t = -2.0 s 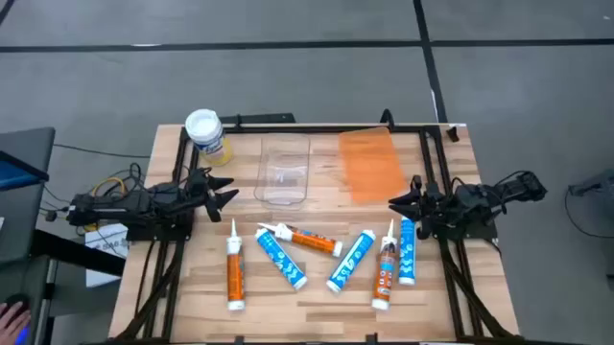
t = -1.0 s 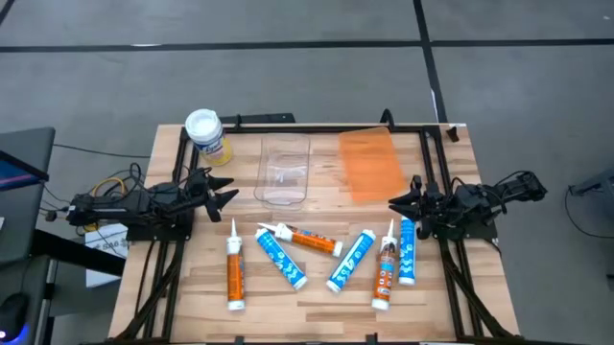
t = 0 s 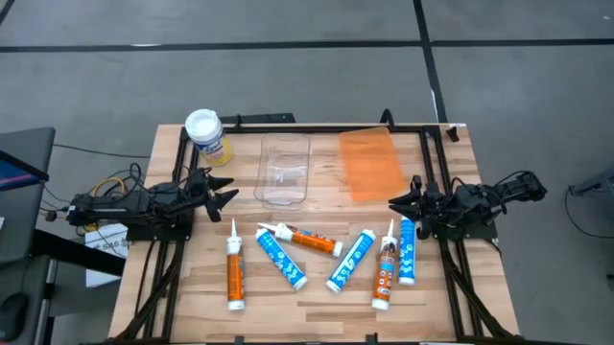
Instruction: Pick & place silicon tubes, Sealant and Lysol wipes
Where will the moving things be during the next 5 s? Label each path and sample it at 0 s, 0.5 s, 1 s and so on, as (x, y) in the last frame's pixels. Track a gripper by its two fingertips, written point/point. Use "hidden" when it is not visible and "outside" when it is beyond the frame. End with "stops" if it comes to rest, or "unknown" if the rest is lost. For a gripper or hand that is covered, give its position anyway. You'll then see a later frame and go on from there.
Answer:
robot's right gripper: (389, 206)/(388, 202) (391, 203)/(390, 200) (408, 185)/(407, 181) (402, 183)/(402, 179) (381, 192)/(381, 188) (372, 223)/(374, 221) (388, 269)/(391, 269) (393, 275)/(398, 275) (386, 272)/(402, 273) (375, 273)/(393, 274) (375, 270)/(393, 271)

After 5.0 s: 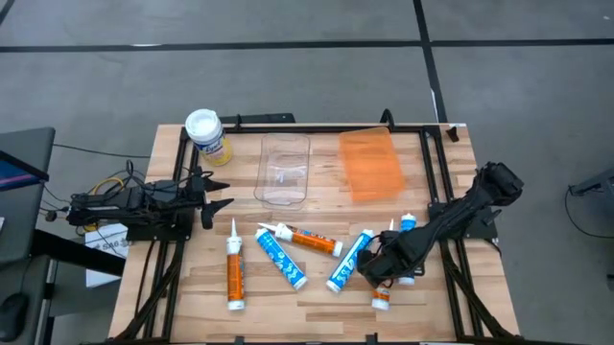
orange sealant tube with white nozzle: (385, 269) (385, 269) (383, 269) (382, 268) (390, 246) (388, 183) (379, 142) (367, 147) (361, 155) (356, 161) (352, 164)
robot's right gripper: (375, 270)/(393, 271) (376, 267)/(394, 269) (374, 270)/(392, 272) (375, 275)/(387, 276) (381, 257)/(394, 259) (379, 185)/(392, 184) (375, 142)/(387, 141) (361, 150)/(372, 147) (355, 164)/(366, 162) (352, 166)/(364, 164) (348, 169)/(361, 167)

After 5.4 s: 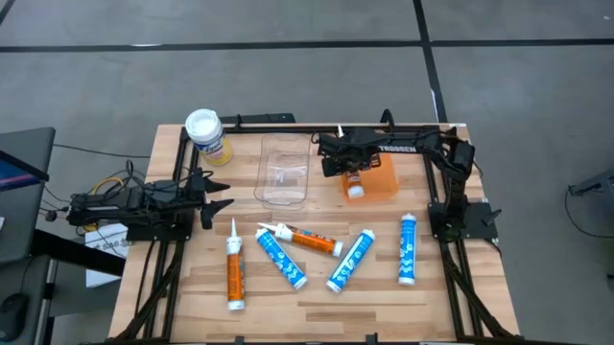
orange sealant tube with white nozzle: (306, 239) (306, 239) (306, 239) (306, 239) (306, 239) (304, 237) (303, 237) (303, 236) (303, 236) (319, 198) (338, 156)
robot's right gripper: (342, 170)/(356, 167) (342, 169)/(356, 167) (343, 170)/(358, 166) (322, 219)/(332, 207) (326, 250)/(332, 236) (320, 255)/(324, 240) (323, 256)/(327, 241) (331, 255)/(334, 243) (332, 249)/(335, 236) (343, 227)/(352, 215) (343, 183)/(357, 179)

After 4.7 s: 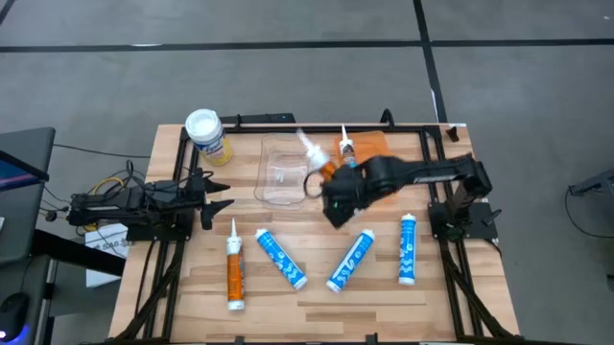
orange sealant tube with white nozzle: (330, 172) (343, 145) (369, 143) (378, 148) (373, 151) (370, 154) (369, 160) stops
robot's left gripper: (231, 188)/(234, 200) (231, 188)/(234, 201) (231, 188)/(234, 201) (231, 188)/(234, 201) (231, 188)/(234, 201) (231, 188)/(234, 201) (231, 188)/(234, 201) (230, 189)/(230, 203) (234, 209)/(230, 222) (253, 210)/(250, 222) (241, 222)/(243, 232)
robot's right gripper: (344, 205)/(355, 196) (342, 176)/(356, 171) (372, 171)/(386, 168) (374, 170)/(388, 168) (367, 175)/(380, 173) (365, 177)/(379, 174) (364, 181)/(378, 178) (362, 171)/(377, 167) (369, 169)/(383, 161) (389, 172)/(401, 160) (398, 176)/(409, 165)

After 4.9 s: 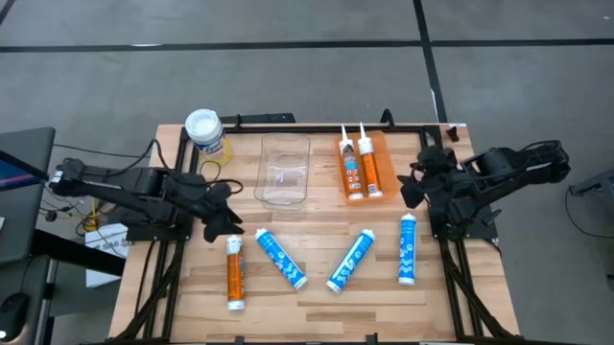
robot's left gripper: (244, 223)/(245, 232) (226, 226)/(237, 236) (220, 250)/(233, 257) (230, 248)/(243, 255) (213, 257)/(229, 260) (221, 270)/(237, 272) (225, 280)/(240, 281) (225, 280)/(240, 282) (229, 276)/(244, 278) stops
robot's right gripper: (398, 177)/(409, 166) (401, 178)/(411, 164) (405, 212)/(406, 196) (409, 231)/(405, 217) stops

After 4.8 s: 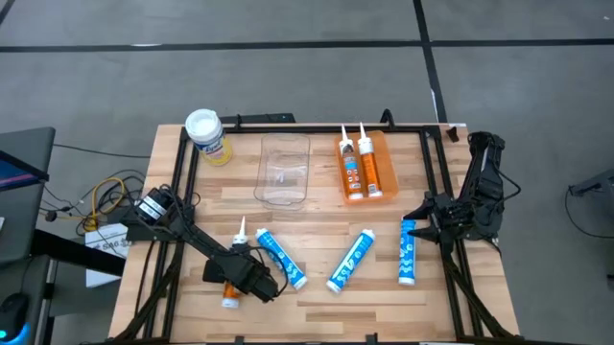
orange sealant tube with white nozzle: (236, 267) (237, 267) (238, 266) (240, 269) (251, 260) (287, 227) (330, 199) (346, 190) (349, 188) stops
robot's left gripper: (231, 276)/(246, 278) (231, 275)/(247, 277) (235, 273)/(250, 273) (233, 277)/(245, 277) (231, 276)/(244, 280) (280, 228)/(293, 234) (328, 203)/(340, 211) (344, 194)/(354, 202) stops
robot's right gripper: (408, 233)/(403, 219) (408, 233)/(403, 219) (408, 233)/(403, 219) (408, 233)/(403, 219) (408, 233)/(404, 219) (409, 225)/(404, 212) (406, 208)/(402, 193) (391, 196)/(390, 176) (361, 188)/(361, 167) (341, 188)/(340, 165) (343, 182)/(342, 170)

